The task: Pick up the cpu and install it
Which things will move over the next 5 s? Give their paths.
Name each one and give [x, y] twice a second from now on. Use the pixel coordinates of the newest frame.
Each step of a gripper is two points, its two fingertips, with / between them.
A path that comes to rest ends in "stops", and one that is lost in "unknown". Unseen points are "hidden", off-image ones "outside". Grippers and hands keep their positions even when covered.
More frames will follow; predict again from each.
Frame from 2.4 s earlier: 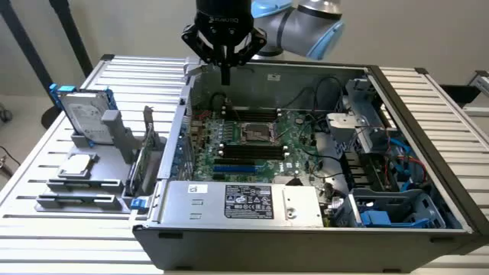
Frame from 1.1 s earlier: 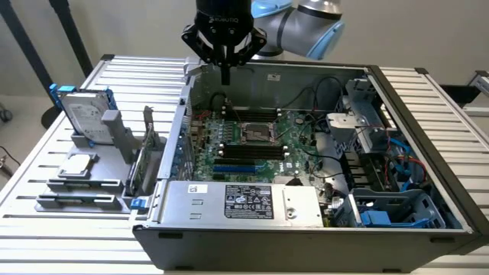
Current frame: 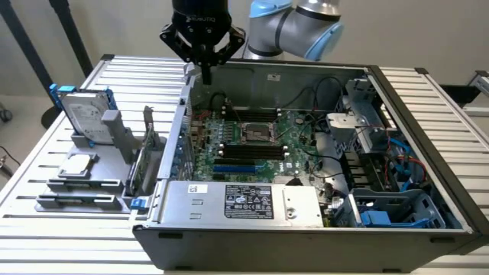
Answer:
gripper: [208, 86]/[208, 86] [195, 86]/[195, 86] [183, 88]/[182, 88] [170, 89]/[170, 89] [157, 91]/[157, 91] [145, 92]/[145, 92] [132, 94]/[132, 94] [120, 95]/[120, 95] [107, 96]/[107, 96] [95, 97]/[95, 97] [82, 98]/[82, 98]

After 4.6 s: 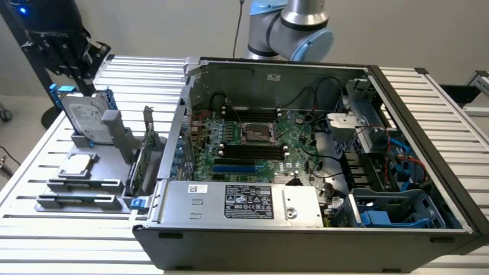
gripper: [92, 97]/[92, 97] [80, 99]/[80, 99] [67, 100]/[67, 100] [55, 101]/[55, 101] [54, 101]/[54, 101] [54, 101]/[54, 101] [54, 101]/[54, 101] [57, 101]/[51, 101] [63, 101]/[44, 100] [67, 104]/[40, 102] [67, 111]/[37, 109]

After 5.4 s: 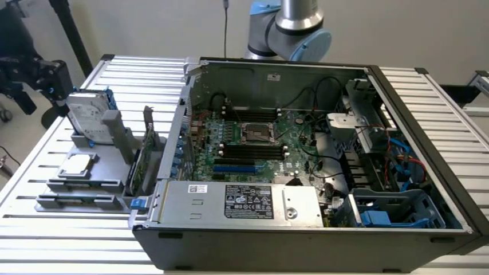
gripper: [67, 118]/[37, 116] [69, 122]/[39, 120] [71, 125]/[41, 124] [73, 128]/[43, 128] [75, 131]/[45, 131] [77, 135]/[48, 134] [79, 138]/[50, 138] [81, 141]/[52, 141] [82, 145]/[54, 145] [83, 149]/[55, 149] [85, 153]/[57, 153]

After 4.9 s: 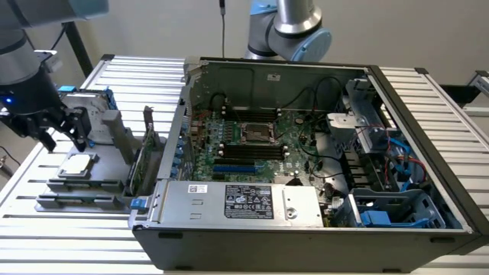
gripper: [84, 152]/[57, 152] [85, 156]/[58, 156] [87, 160]/[60, 160] [88, 162]/[61, 162] [89, 162]/[62, 162] [89, 163]/[63, 163] [90, 164]/[64, 164] stops

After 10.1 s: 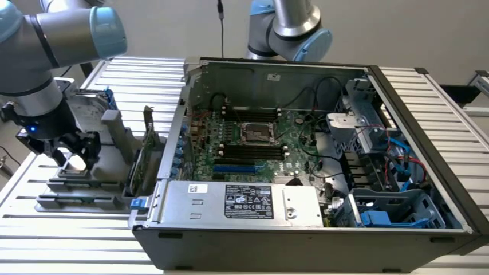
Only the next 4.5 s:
silver square CPU: [76, 164] [76, 164] [76, 164] [76, 164] [77, 164] [77, 164] [77, 163] [75, 161] [74, 158] [73, 155]
gripper: [92, 169]/[66, 167] [92, 169]/[67, 167] [93, 169]/[67, 167] [93, 169]/[67, 167] [93, 169]/[68, 167] [91, 169]/[70, 168] [91, 169]/[70, 168] [90, 168]/[70, 167] [88, 165]/[67, 163] [84, 158]/[62, 157]

